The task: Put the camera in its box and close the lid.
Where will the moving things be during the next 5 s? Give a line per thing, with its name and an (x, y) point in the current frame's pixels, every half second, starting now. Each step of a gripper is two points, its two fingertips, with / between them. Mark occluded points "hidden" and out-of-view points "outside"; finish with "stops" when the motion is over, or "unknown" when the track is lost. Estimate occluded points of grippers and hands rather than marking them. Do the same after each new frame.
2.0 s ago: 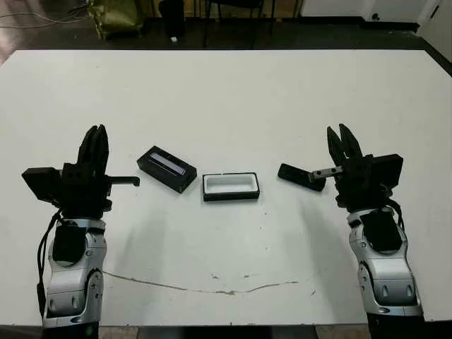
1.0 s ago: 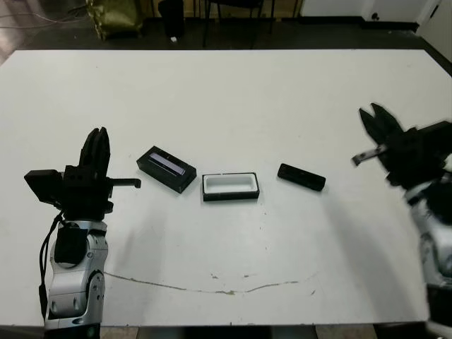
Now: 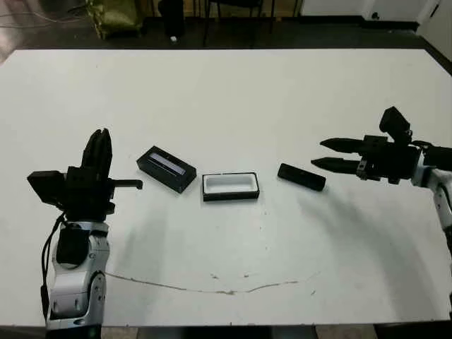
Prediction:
slim black camera: (302, 177) (302, 177) (302, 177) (302, 177) (302, 177) (302, 177) (302, 177) (302, 177) (301, 174) (304, 165) (278, 146)
right gripper: (311, 162)/(320, 143) (308, 175)/(320, 142) (306, 183)/(320, 142) (304, 186)/(318, 146) (300, 189)/(315, 150) (299, 193)/(314, 155) (299, 195)/(313, 161) (303, 188)/(312, 167) (303, 184)/(309, 169) (306, 174)/(311, 160) (282, 156)/(284, 140)

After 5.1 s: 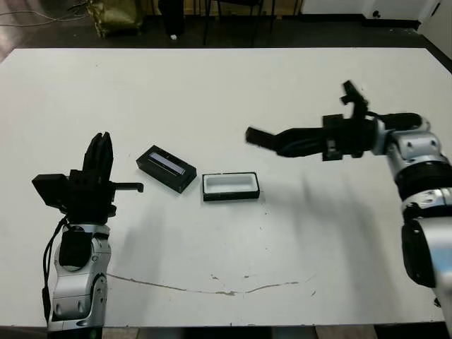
slim black camera: (271, 142) (233, 172) (233, 170) (233, 171) (235, 176) (236, 179) (230, 180) (230, 179) (234, 172) (234, 174) (234, 176)
right gripper: (275, 152)/(278, 136) (242, 179)/(238, 162) (240, 179)/(238, 160) (240, 180)/(238, 162) (242, 184)/(240, 166) (242, 187)/(241, 168) (237, 188)/(234, 169) (237, 186)/(234, 168) (242, 179)/(239, 160) (242, 181)/(238, 161) (243, 183)/(238, 163)

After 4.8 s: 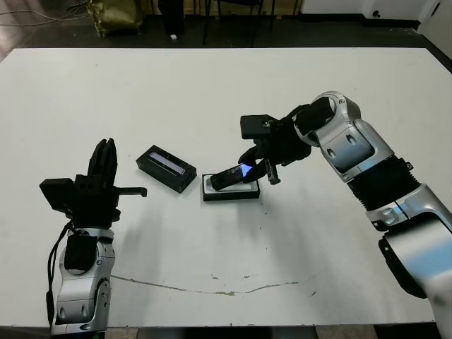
right gripper: (243, 182)/(238, 162) (244, 184)/(239, 165) (244, 184)/(239, 165) (239, 186)/(234, 166) (238, 186)/(232, 167) (237, 186)/(231, 166) (236, 186)/(231, 166) (236, 186)/(230, 166) (235, 197)/(227, 166) (235, 204)/(224, 162) (234, 192)/(223, 139)

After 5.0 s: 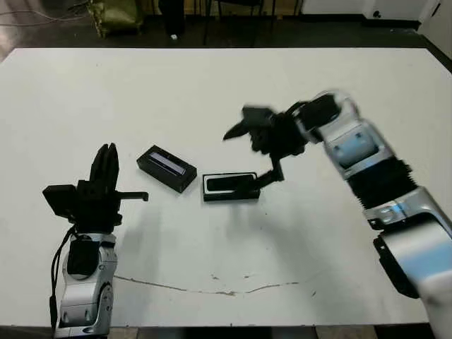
left gripper: (106, 144)/(113, 143) (107, 144)/(114, 144) (108, 145)/(115, 144) (108, 145)/(115, 145) (108, 145)/(115, 145) (108, 145)/(115, 145) (107, 140)/(114, 139) (141, 97)/(146, 102) (170, 98)/(174, 105) (192, 134)/(193, 140) (200, 156)/(198, 162)
right gripper: (234, 192)/(223, 139) (236, 163)/(237, 130) (235, 144)/(245, 130) (234, 164)/(240, 155) (237, 175)/(242, 167) (249, 172)/(254, 164) (290, 144)/(299, 138) (321, 143)/(330, 140) (328, 151)/(337, 148) (323, 157)/(331, 153) (323, 159)/(332, 156)

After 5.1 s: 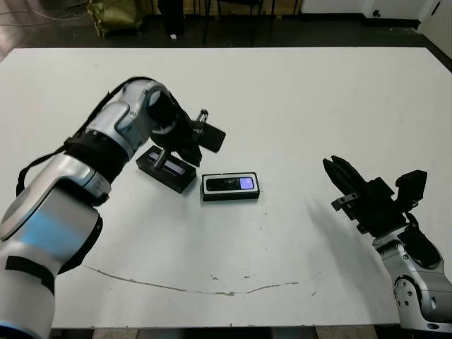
black box lid: (167, 169) (164, 169) (161, 168) (156, 167) (154, 167) (154, 167) (153, 167) (152, 168) (150, 169) (143, 173) (132, 177)
left gripper: (201, 160)/(198, 167) (197, 176)/(194, 182) (186, 183)/(182, 189) (167, 203)/(162, 210) (178, 151)/(176, 158) (189, 119)/(189, 126) (186, 133)/(184, 139) (181, 146)/(179, 151) (177, 158)/(174, 163) (168, 168)/(164, 173) (158, 182)/(153, 186)
right gripper: (323, 159)/(332, 156) (321, 160)/(329, 157) (319, 162)/(327, 158) (319, 162)/(327, 158) (318, 163)/(326, 159) (316, 164)/(325, 161) (315, 166)/(324, 162) (315, 168)/(323, 164) stops

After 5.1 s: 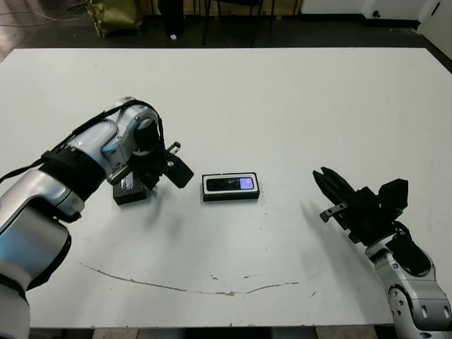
left gripper: (155, 185)/(151, 189) (155, 185)/(151, 191) (183, 152)/(183, 159) (133, 130)/(143, 134) (120, 143)/(147, 146) (107, 155)/(150, 157) (99, 164)/(152, 165) (98, 168)/(150, 169) (101, 175)/(151, 175) (97, 181)/(147, 181) (96, 185)/(145, 184)
right gripper: (313, 171)/(321, 167) (312, 172)/(320, 169) (309, 174)/(317, 171) (305, 178)/(313, 174) (301, 180)/(309, 176) (297, 182)/(305, 178) (294, 183)/(302, 179) (294, 185)/(301, 181) stops

